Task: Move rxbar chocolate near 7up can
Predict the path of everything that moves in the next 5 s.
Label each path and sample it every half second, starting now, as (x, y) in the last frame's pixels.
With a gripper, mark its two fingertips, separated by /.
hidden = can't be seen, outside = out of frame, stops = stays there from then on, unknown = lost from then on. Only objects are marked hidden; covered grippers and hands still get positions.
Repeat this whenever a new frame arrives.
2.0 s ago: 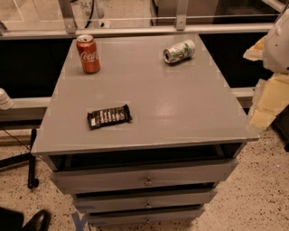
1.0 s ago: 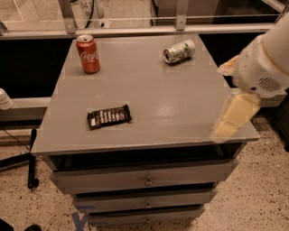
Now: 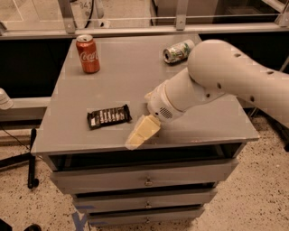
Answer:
black rxbar chocolate bar: (109, 117) (109, 117) (109, 117) (109, 117) (110, 118) (113, 116) (120, 108) (129, 109) stops
robot gripper: (129, 147)/(145, 97) (111, 141)/(132, 96) (100, 136)/(124, 93) (101, 134)/(122, 95) (111, 127)/(124, 101) (122, 117)/(126, 105) (129, 104)/(129, 100) (136, 85)/(136, 82) (145, 72)/(145, 69) (143, 88)/(143, 85) (137, 106)/(138, 103)

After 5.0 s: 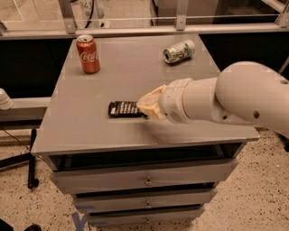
black rxbar chocolate bar: (129, 109) (129, 109) (129, 109) (129, 109) (129, 109) (129, 107) (131, 107) (132, 105) (135, 92) (149, 75) (153, 69)
robot gripper: (137, 106)/(138, 103) (127, 127)/(148, 92) (123, 130)/(150, 89) (122, 124)/(149, 90) (121, 119)/(149, 91) (127, 111)/(143, 95) (131, 110)/(143, 99) (134, 105)/(142, 96) (141, 86)/(141, 83) (154, 68)/(154, 65) (158, 61)/(158, 58)

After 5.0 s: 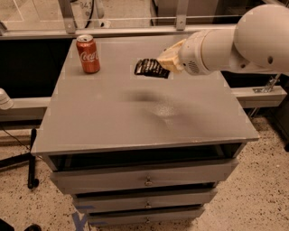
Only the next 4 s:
black rxbar chocolate bar: (153, 69) (168, 67) (184, 65) (192, 64) (194, 66) (195, 66) (194, 67) (194, 70) (193, 70)
robot gripper: (158, 61)/(158, 58) (174, 60)/(174, 57) (189, 59)/(189, 56) (197, 58)/(198, 56) (199, 60)/(200, 57) (199, 62)/(200, 59) (199, 62)/(200, 60) (193, 72)/(210, 49) (193, 80)/(226, 38)

